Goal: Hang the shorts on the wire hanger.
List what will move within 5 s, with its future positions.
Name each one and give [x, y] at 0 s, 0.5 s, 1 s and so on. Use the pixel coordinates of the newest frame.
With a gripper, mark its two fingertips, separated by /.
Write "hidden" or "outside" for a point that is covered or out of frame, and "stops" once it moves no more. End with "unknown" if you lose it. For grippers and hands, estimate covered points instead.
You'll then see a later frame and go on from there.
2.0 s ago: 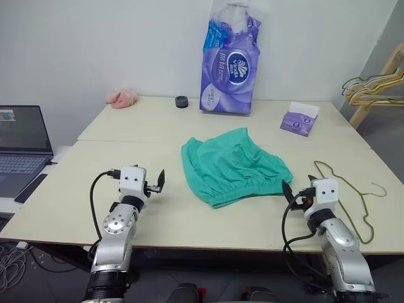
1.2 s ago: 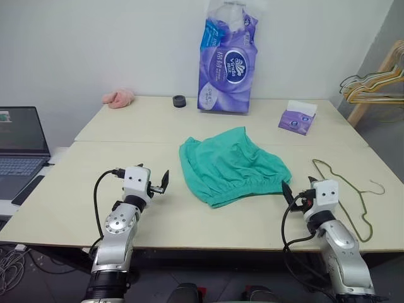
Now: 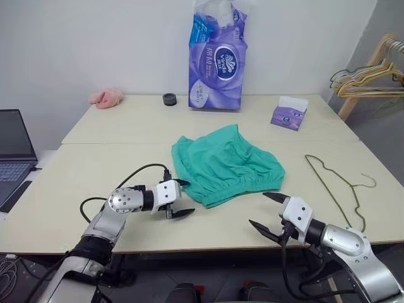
green shorts: [225, 167] [226, 172] [226, 177] [220, 187] [220, 186] [226, 187] [239, 187] [246, 194] [246, 193] stops
green wire hanger: [343, 189] [341, 188] [340, 187] [324, 181] [325, 180] [326, 180] [328, 181] [326, 180] stops
left gripper: [191, 184]/[196, 209] [214, 201]/[217, 217] [238, 218]/[239, 224] [243, 214]/[244, 231] [209, 202]/[208, 218] [201, 203]/[201, 219] [188, 199]/[190, 213] [199, 218]/[197, 234] [206, 211]/[205, 226] [193, 198]/[189, 225] [199, 196]/[196, 222]
right gripper: [249, 220]/[262, 193] [251, 229]/[263, 200] [253, 238]/[263, 208] [261, 232]/[271, 201] [249, 237]/[252, 206] [263, 230]/[262, 211] [290, 221]/[288, 215] [299, 234]/[294, 227] [294, 235]/[290, 229] [294, 235]/[290, 229] [290, 234]/[287, 227]

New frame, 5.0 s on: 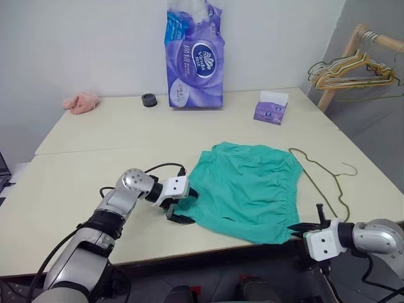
green shorts: [243, 193] [230, 185] [237, 185] [232, 185] [230, 185] [220, 193] [221, 213] [229, 177] [232, 44] [218, 177] [221, 199]
green wire hanger: [324, 180] [319, 179] [333, 182] [327, 181] [322, 178] [323, 177] [326, 176] [326, 176] [332, 173] [312, 165] [319, 169]
left gripper: [199, 196]/[196, 222] [181, 204]/[177, 231] [187, 191]/[190, 213] [188, 188]/[187, 215] [183, 206]/[184, 218] [172, 237]/[175, 246] [167, 268]/[169, 280] [194, 188]/[194, 193] [169, 0]/[170, 3] [177, 223]/[181, 231] [175, 256]/[178, 269]
right gripper: [290, 234]/[287, 227] [280, 203]/[276, 197] [275, 215]/[271, 209] [274, 215]/[270, 210] [273, 211]/[269, 205] [273, 207]/[269, 200] [284, 232]/[280, 229] [281, 161]/[279, 157] [295, 3]/[295, 0] [278, 177]/[275, 172] [290, 225]/[285, 219]

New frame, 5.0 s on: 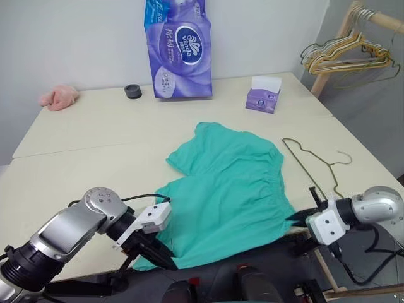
green shorts: [221, 199] [226, 201] [227, 207] [226, 213] [222, 216] [222, 215] [222, 215] [222, 215] [220, 215] stops
green wire hanger: [319, 169] [320, 169] [321, 170] [322, 171] [315, 166] [319, 162] [323, 157] [321, 139] [285, 138] [248, 138] [232, 140]
left gripper: [175, 256]/[178, 269] [186, 251]/[182, 272] [200, 229]/[193, 261] [228, 168]/[232, 197] [240, 159]/[245, 188] [232, 150]/[241, 176] [225, 141]/[236, 164] [206, 123]/[221, 141] [204, 139]/[213, 155] [201, 155]/[206, 170] [203, 173]/[205, 179]
right gripper: [290, 225]/[285, 219] [293, 241]/[292, 219] [299, 237]/[305, 203] [322, 183]/[344, 166] [329, 183]/[351, 166] [338, 184]/[354, 169] [346, 184]/[357, 173] [354, 169]/[356, 164] [323, 154]/[324, 149] [292, 139]/[292, 134] [277, 132]/[278, 128]

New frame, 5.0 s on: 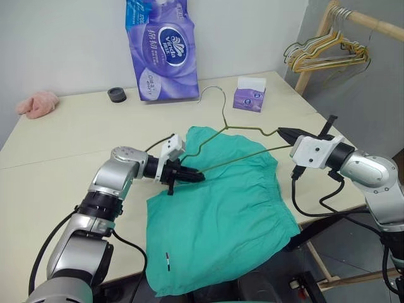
green wire hanger: [232, 140] [230, 148] [235, 160] [236, 166] [237, 172] [258, 161] [326, 177] [328, 205] [323, 203] [317, 198] [297, 188]
left gripper: [203, 173]/[205, 179] [201, 179]/[203, 184] [200, 178]/[201, 183] [202, 180]/[203, 185] [203, 181]/[204, 187] [199, 141]/[203, 154] [196, 152]/[201, 165] [215, 166]/[218, 179] stops
right gripper: [277, 132]/[278, 128] [278, 167]/[283, 148] [283, 175]/[290, 152] [276, 185]/[281, 170] [269, 194]/[271, 188] [280, 192]/[283, 187] [333, 223]/[335, 220] [328, 247]/[331, 244] [323, 242]/[327, 240] [317, 238]/[321, 235] [297, 227]/[300, 224]

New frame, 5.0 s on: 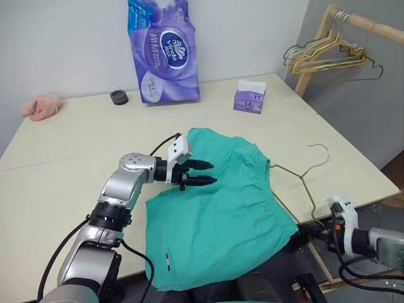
green shorts: [218, 213] [217, 211] [214, 212] [210, 216] stops
green wire hanger: [297, 188] [292, 180] [273, 169] [249, 165] [241, 169] [243, 177] [244, 186] [241, 184] [236, 189] [231, 192] [237, 193]
left gripper: [214, 166]/[218, 180] [213, 163]/[217, 177] [214, 153]/[213, 173] [215, 148]/[210, 178] [218, 158]/[217, 184] [218, 165]/[215, 187] [221, 163]/[218, 181] [218, 163]/[217, 181] [215, 167]/[213, 183] [212, 168]/[211, 184] [215, 157]/[213, 181]
right gripper: [297, 227]/[300, 224] [287, 213]/[290, 210] [281, 202]/[284, 198] [271, 196]/[273, 192] [268, 196]/[271, 192] [271, 192]/[273, 187] [282, 204]/[285, 170] [281, 207]/[283, 172] [311, 203]/[313, 170] [300, 211]/[306, 177] [291, 217]/[297, 183]

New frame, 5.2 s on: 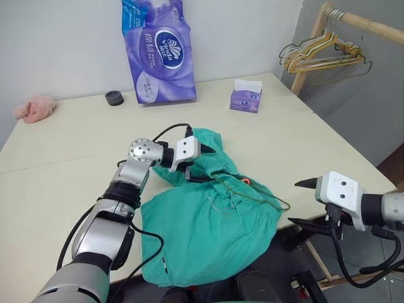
green shorts: [208, 215] [209, 216] [210, 215] [207, 212] [198, 209] [197, 207] [203, 204] [210, 202] stops
green wire hanger: [241, 194] [245, 199] [250, 189] [246, 159] [226, 142] [216, 141] [218, 141] [217, 146] [213, 150] stops
left gripper: [216, 151]/[215, 179] [219, 156]/[214, 183] [220, 162]/[218, 175] [214, 156]/[214, 160] [195, 154]/[195, 157] [185, 157]/[186, 160] [185, 159]/[186, 161] [184, 164]/[184, 166] [182, 166]/[182, 169] stops
right gripper: [288, 218]/[294, 184] [287, 216]/[295, 183] [291, 214]/[302, 183] [296, 215]/[312, 186] [277, 211]/[295, 192] [263, 202]/[277, 191] [263, 192]/[269, 187] [275, 181]/[279, 178] [270, 184]/[278, 177] [263, 180]/[270, 175] [257, 176]/[263, 172]

